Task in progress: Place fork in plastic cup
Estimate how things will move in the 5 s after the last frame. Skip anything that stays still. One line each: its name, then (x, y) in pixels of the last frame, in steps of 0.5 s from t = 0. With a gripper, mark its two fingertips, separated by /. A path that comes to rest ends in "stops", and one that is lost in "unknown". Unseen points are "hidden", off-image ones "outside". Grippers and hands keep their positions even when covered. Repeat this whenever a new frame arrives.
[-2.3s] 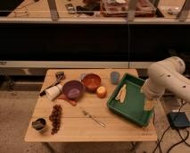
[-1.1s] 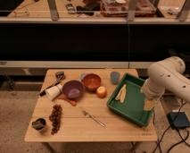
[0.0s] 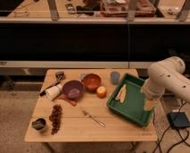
robot's right gripper: (145, 108)/(141, 91) (145, 108)/(141, 91) (145, 108)/(141, 91) (141, 110)/(136, 92) (122, 115)/(116, 96) (101, 120)/(97, 101) (100, 120)/(96, 102) (100, 120)/(96, 102) (96, 121)/(94, 103) (90, 119)/(91, 103) (89, 120)/(91, 104)

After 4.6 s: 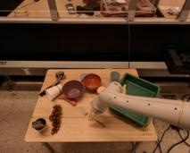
metal fork: (94, 119) (94, 119) (94, 119) (94, 119) (94, 119) (94, 119) (94, 118) (93, 118) (88, 114) (87, 116) (87, 116)
robot's right gripper: (89, 118)/(90, 103) (88, 120)/(90, 104) (85, 120)/(88, 105) (82, 120)/(85, 105) (81, 118)/(84, 103) (82, 119)/(84, 105) (82, 114)/(83, 110) (81, 112)/(81, 111) (78, 105)/(78, 104) (77, 98)/(77, 96) (79, 107)/(78, 97)

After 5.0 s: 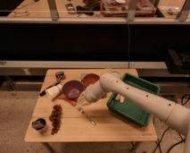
metal fork: (87, 116) (87, 116) (87, 116) (87, 116) (87, 116) (87, 116) (87, 116) (87, 116) (88, 117) (88, 115) (84, 109)
robot's right gripper: (79, 107)/(78, 97) (79, 110)/(77, 97) (79, 107)/(78, 95) (80, 104)/(79, 93) (83, 106)/(82, 94) (81, 106)/(80, 95) (80, 109)/(79, 98) (78, 110)/(76, 100) (78, 109)/(77, 105) (78, 107)/(78, 106) (73, 100)/(73, 99)

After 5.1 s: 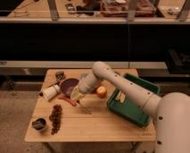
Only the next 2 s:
metal fork: (83, 107) (75, 103) (77, 94) stops
robot's right gripper: (72, 99)/(72, 98) (71, 93)/(70, 92) (73, 83)/(73, 82) stops

